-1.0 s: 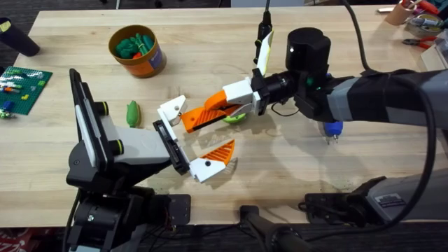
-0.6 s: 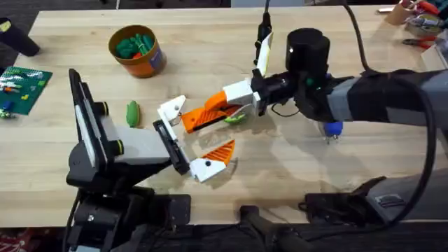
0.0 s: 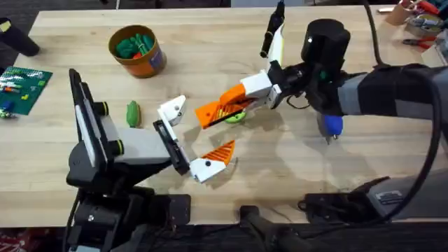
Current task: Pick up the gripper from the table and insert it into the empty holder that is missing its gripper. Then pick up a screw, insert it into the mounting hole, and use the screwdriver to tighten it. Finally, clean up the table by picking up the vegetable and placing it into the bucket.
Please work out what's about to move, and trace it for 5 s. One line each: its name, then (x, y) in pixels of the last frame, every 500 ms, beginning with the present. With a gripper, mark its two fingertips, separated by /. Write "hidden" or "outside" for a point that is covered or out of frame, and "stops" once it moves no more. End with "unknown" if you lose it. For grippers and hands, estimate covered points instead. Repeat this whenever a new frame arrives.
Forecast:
orange ribbed gripper finger: (219, 112) (210, 114) (205, 115) (200, 113) (195, 111) (193, 109) (191, 107) stops
right gripper: (219, 103)/(221, 110) (210, 105)/(212, 112) (205, 106)/(207, 113) (199, 104)/(202, 111) (194, 102)/(197, 109) (190, 99)/(193, 107) (187, 97)/(190, 105) (186, 97)/(190, 105) stops

